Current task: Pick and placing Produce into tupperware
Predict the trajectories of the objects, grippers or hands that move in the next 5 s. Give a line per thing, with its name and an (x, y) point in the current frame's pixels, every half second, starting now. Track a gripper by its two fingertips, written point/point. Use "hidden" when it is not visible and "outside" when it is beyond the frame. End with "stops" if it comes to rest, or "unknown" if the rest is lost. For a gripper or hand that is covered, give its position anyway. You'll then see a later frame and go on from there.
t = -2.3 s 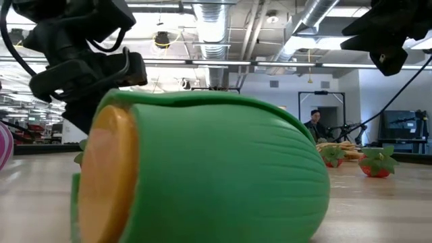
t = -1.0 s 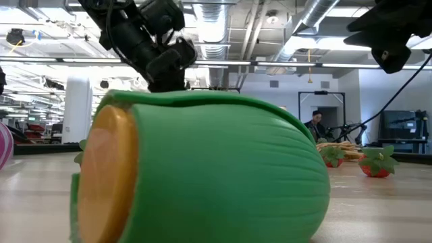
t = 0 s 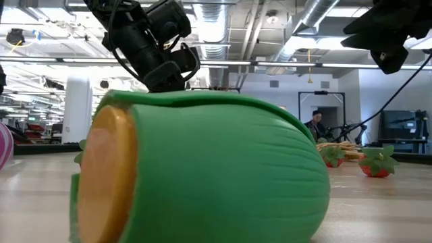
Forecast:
robot's left gripper: (194, 125)/(194, 124) (206, 109)/(208, 104) (189, 54)/(187, 42) (154, 23)/(152, 10) (145, 25)/(144, 12) (145, 26)/(144, 13) (145, 26)/(145, 14) (143, 29)/(143, 17) stops
robot's right gripper: (344, 31)/(341, 45) (347, 32)/(343, 46) (356, 90)/(353, 96) (348, 114)/(344, 121) (349, 138)/(340, 140) (358, 150)/(342, 149) (352, 163)/(338, 161) (335, 165)/(321, 162) (332, 166)/(322, 164) stops

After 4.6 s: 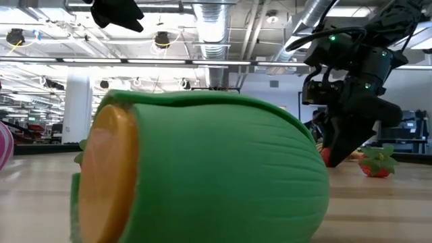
toy strawberry: (329, 157) (329, 157) (329, 157) (329, 157) (327, 152) (309, 127) (281, 102) (257, 92) (244, 88) hidden hidden
robot's right gripper: (331, 166)/(323, 164) (332, 166)/(324, 165) (332, 166)/(324, 165) (332, 166)/(325, 165) (325, 159)/(318, 159) (307, 137)/(301, 139) (275, 103)/(272, 106) (250, 88)/(251, 92) (235, 99)/(237, 102) (226, 117)/(230, 120) (225, 124)/(230, 127)

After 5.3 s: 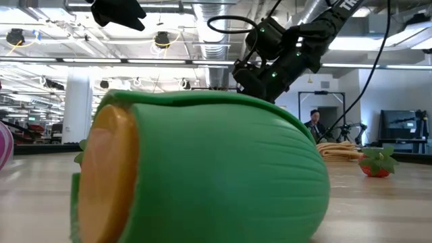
robot's left gripper: (145, 28)/(145, 17) (145, 28)/(145, 18) (144, 27)/(144, 17) (144, 28)/(144, 17) (144, 28)/(144, 18) (140, 33)/(139, 23) (129, 43)/(127, 35) stops
robot's right gripper: (226, 124)/(231, 127) (226, 124)/(231, 127) (224, 137)/(230, 140) (224, 135)/(230, 139) (237, 113)/(241, 118) (273, 89)/(273, 96) (302, 75)/(298, 85) (338, 73)/(333, 86) (392, 81)/(377, 97) (406, 112)/(378, 117) (403, 136)/(367, 134)

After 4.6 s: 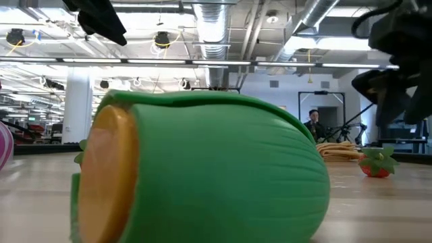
toy strawberry: (377, 163) (377, 163) (377, 163) (377, 163) (376, 163) (374, 163) (378, 164) (379, 164) (357, 140) (311, 89) (274, 72)
robot's right gripper: (406, 122)/(377, 125) (408, 141)/(369, 139) (396, 140)/(357, 137) (398, 136)/(356, 134) (386, 150)/(345, 146) (398, 164)/(355, 161) (394, 165)/(362, 164) (392, 164)/(363, 164) (369, 142)/(348, 146) (312, 83)/(303, 92) (272, 62)/(270, 72)

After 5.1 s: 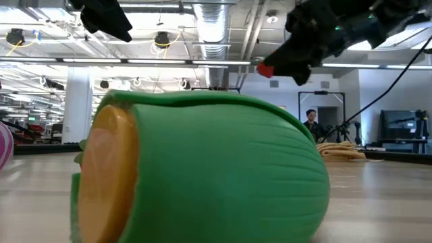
robot's left gripper: (132, 40)/(131, 29) (133, 40)/(132, 30) (133, 40)/(133, 30) (134, 39)/(135, 29) (135, 38)/(135, 28) (135, 38)/(136, 28) (136, 38)/(136, 28) (117, 37)/(107, 21) (89, 96)/(49, 84) (118, 123)/(86, 119) (124, 131)/(93, 130)
robot's right gripper: (264, 62)/(263, 72) (242, 94)/(244, 102) (240, 118)/(243, 125) (239, 116)/(243, 125) (238, 115)/(243, 125) (247, 96)/(249, 109) (313, 95)/(305, 113) (353, 98)/(337, 118) (346, 102)/(333, 121) (361, 103)/(345, 123) (364, 85)/(345, 107)

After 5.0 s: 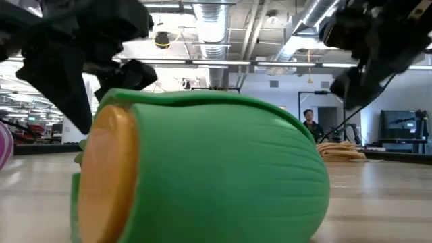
toy strawberry: (97, 161) (97, 161) (97, 161) hidden hidden hidden hidden (154, 104) (155, 103) hidden (175, 96)
robot's left gripper: (124, 131)/(93, 130) (126, 134)/(97, 133) (125, 130)/(91, 129) (129, 148)/(95, 149) (122, 172)/(86, 174) (125, 171)/(96, 173) (129, 170)/(106, 171) (157, 129)/(143, 126) (158, 113)/(148, 112) (135, 123)/(122, 123) (188, 96)/(186, 96)
robot's right gripper: (364, 85)/(345, 107) (357, 40)/(350, 57) (365, 32)/(358, 49) (364, 31)/(358, 48) (362, 33)/(357, 50) stops

